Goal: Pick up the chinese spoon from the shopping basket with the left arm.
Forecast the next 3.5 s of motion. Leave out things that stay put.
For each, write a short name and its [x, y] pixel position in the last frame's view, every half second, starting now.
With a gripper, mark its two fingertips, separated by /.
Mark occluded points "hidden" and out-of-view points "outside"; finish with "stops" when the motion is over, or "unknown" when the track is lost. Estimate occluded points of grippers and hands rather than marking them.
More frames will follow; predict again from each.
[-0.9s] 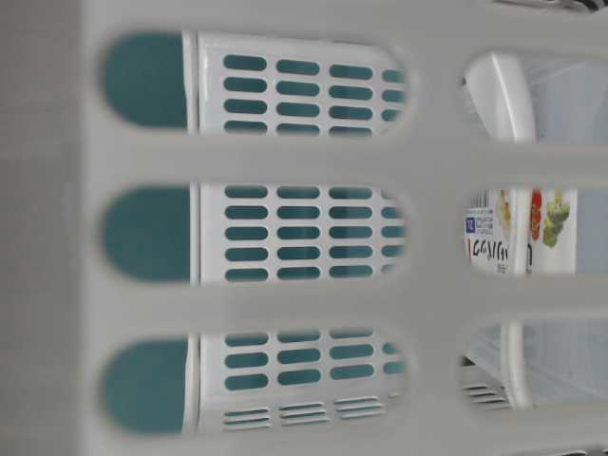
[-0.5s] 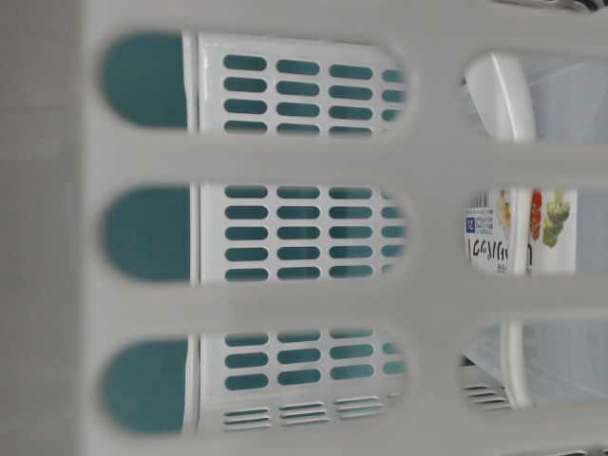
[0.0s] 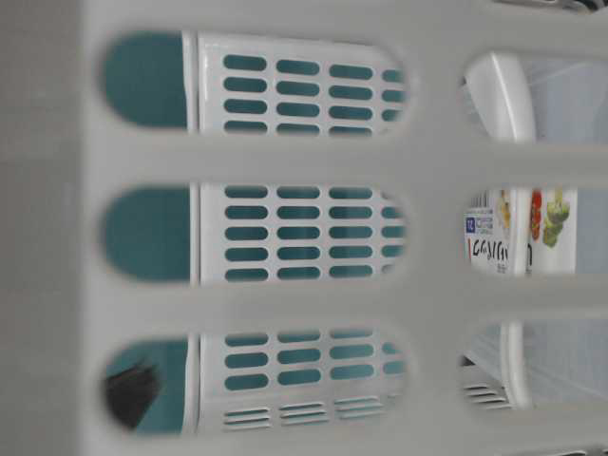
white chinese spoon: [511, 214] [511, 214] [520, 214] [497, 214] [333, 217] [170, 220] [124, 225] [120, 226]
black robot gripper: [157, 378]/[146, 363] [305, 279]/[295, 268] [461, 264]/[453, 241] [556, 249]/[548, 219] [376, 233]/[371, 210] [198, 220]/[197, 201] [151, 219]/[148, 199] [147, 219]/[143, 199]

